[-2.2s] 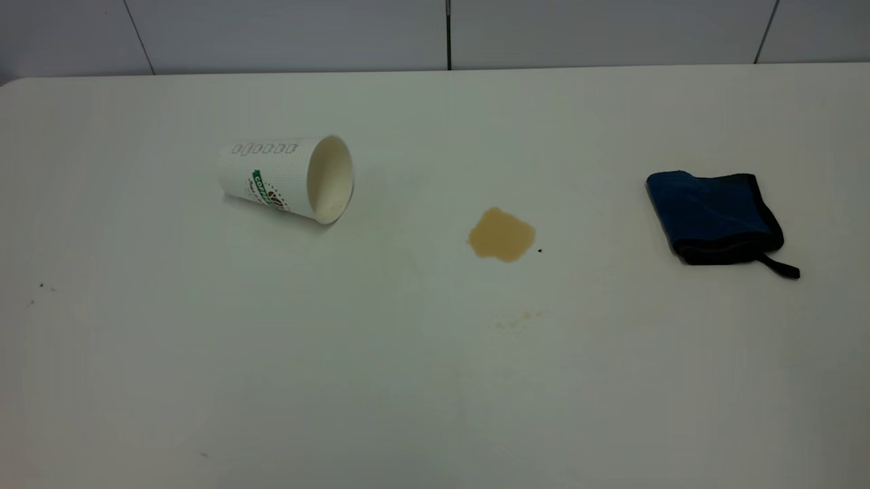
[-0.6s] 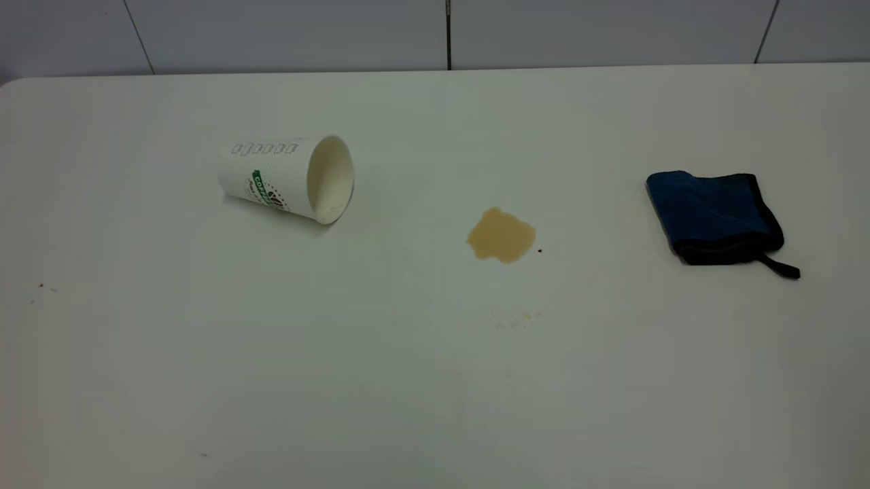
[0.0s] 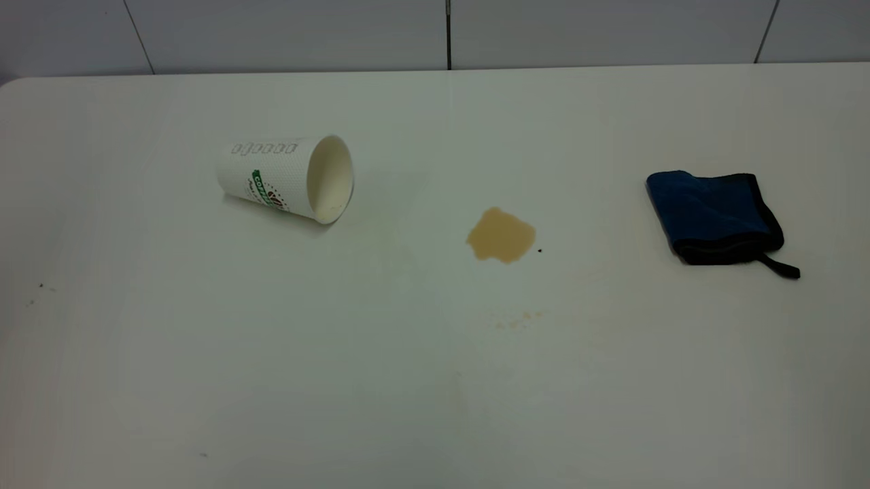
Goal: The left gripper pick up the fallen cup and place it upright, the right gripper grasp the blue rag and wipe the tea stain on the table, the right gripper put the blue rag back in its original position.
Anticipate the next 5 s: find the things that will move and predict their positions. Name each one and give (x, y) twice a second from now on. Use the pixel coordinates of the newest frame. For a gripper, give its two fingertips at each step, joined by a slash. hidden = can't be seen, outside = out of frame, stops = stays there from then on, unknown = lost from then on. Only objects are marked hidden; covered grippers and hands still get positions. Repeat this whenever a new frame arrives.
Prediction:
white paper cup: (287, 178) (287, 178) (287, 178) (287, 178) (288, 177) (306, 161) (324, 144) (342, 129) (355, 141) (369, 152) (382, 163)
robot's left gripper: outside outside/(70, 63) (272, 102)/(327, 128) (330, 105)/(374, 134) (300, 128)/(343, 158) (275, 136)/(312, 162) (276, 109)/(276, 110) (309, 99)/(309, 99) (353, 146)/(354, 146) (347, 146)/(363, 148) (333, 65)/(379, 71)

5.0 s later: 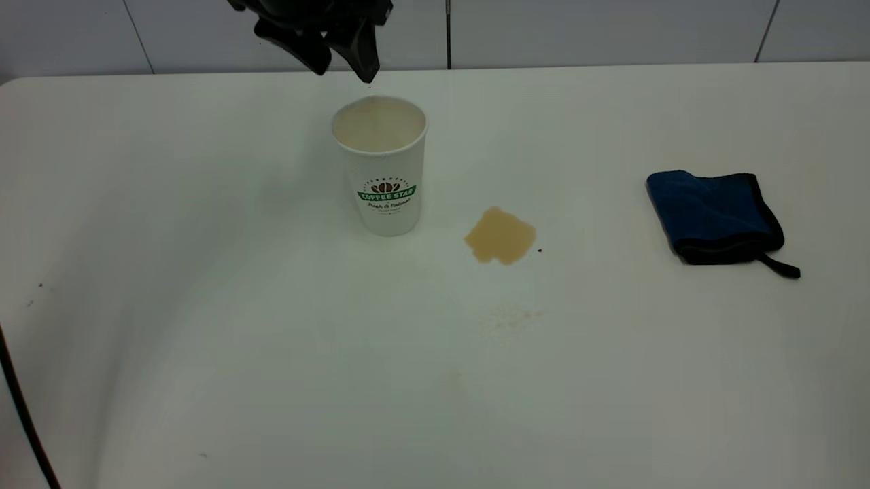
robot's left gripper: (333, 65)/(379, 71) outside outside outside outside outside outside outside outside stops
robot's right gripper: outside outside outside outside outside outside outside outside outside outside (813, 138)/outside

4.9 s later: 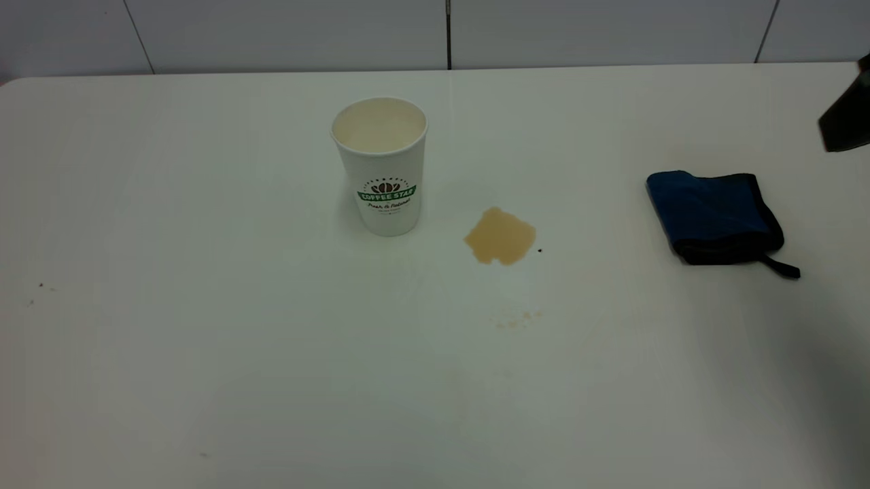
blue rag: (716, 219) (716, 219) (714, 217) (700, 216) (657, 215) (614, 215) (565, 218) (532, 252) (537, 259) (570, 217) (650, 218)
robot's right gripper: (835, 134)/outside (740, 204)/(794, 186) (694, 209)/(738, 194) (671, 211)/(677, 209) (511, 205)/(516, 202) (515, 292)/(519, 288) (543, 185)/(549, 182) (520, 244)/(526, 241) (505, 237)/(510, 234) (554, 201)/(558, 198) (697, 202)/(704, 201)

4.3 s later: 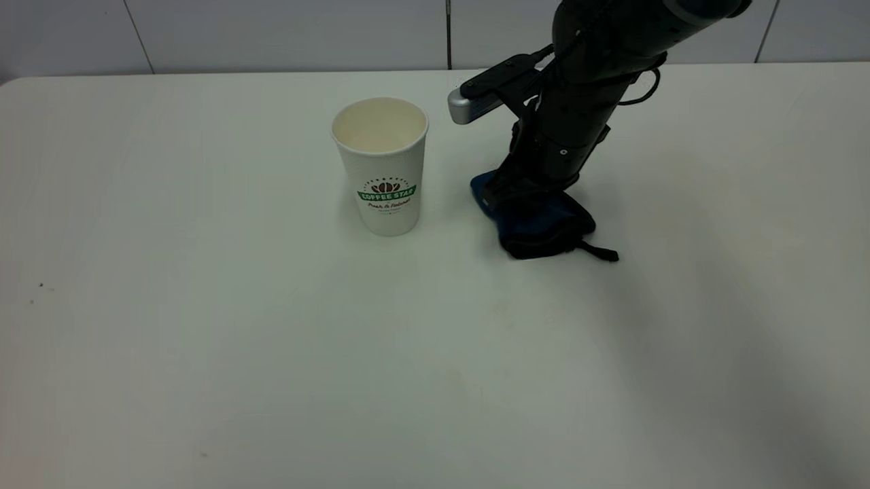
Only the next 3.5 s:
blue rag: (534, 216) (614, 217) (694, 218) (714, 219) stops
robot's right gripper: (522, 206)/(526, 203) (662, 199)/(668, 197) (692, 196)/(719, 191) outside outside outside outside outside

